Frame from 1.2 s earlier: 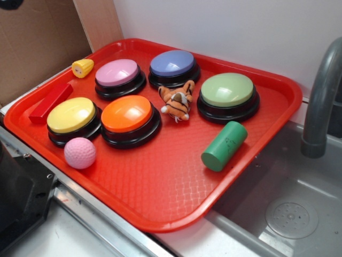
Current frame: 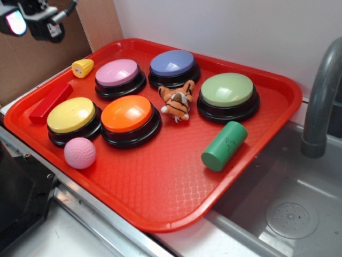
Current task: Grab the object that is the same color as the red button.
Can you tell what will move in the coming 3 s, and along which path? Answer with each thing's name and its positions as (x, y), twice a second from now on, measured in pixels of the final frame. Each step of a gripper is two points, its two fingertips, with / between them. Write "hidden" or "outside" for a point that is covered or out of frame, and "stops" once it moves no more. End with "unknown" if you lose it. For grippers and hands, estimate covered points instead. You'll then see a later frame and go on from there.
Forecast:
red rectangular block: (51, 103) (51, 103) (51, 103) (56, 96) (64, 86) (72, 75) (76, 69)
robot's right gripper: (26, 35)/(56, 40) (30, 66)/(62, 69) (31, 88)/(65, 89) (43, 102)/(75, 103) (52, 103)/(76, 103) (59, 95)/(81, 96) (92, 55)/(115, 58)

